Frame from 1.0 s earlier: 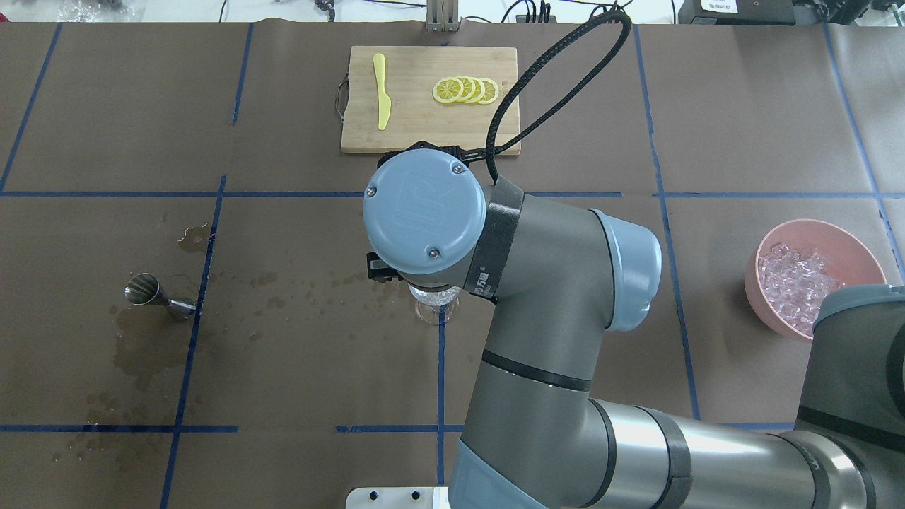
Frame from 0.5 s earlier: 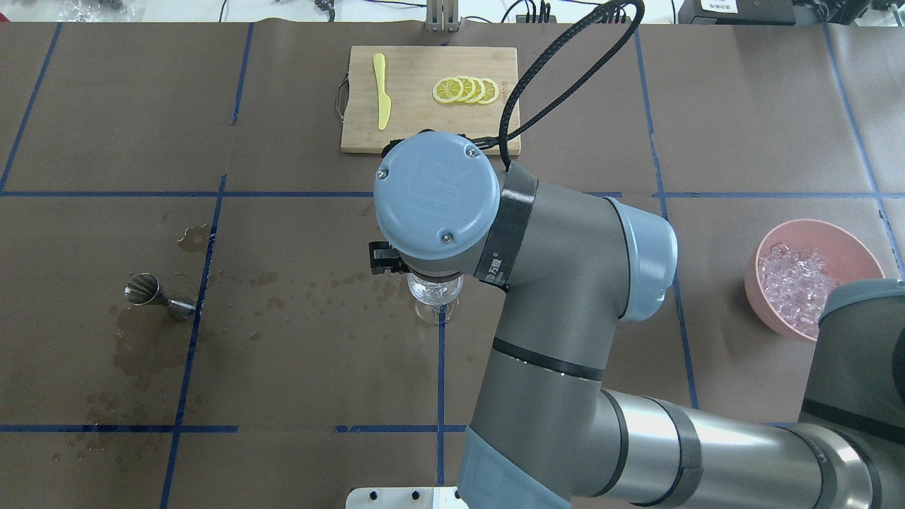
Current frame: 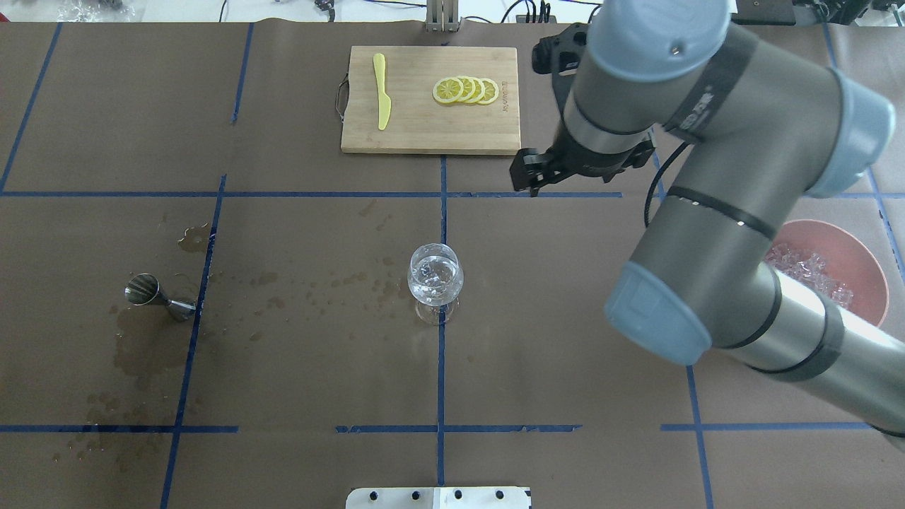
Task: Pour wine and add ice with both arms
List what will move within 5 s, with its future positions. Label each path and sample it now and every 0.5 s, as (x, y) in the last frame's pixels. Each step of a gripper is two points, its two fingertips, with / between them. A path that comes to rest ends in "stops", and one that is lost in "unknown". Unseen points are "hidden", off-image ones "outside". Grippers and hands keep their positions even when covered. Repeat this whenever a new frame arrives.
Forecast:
robot's right gripper: (531, 190)/(597, 177) (714, 136)/(775, 112) (885, 142)/outside outside outside outside outside outside outside stops

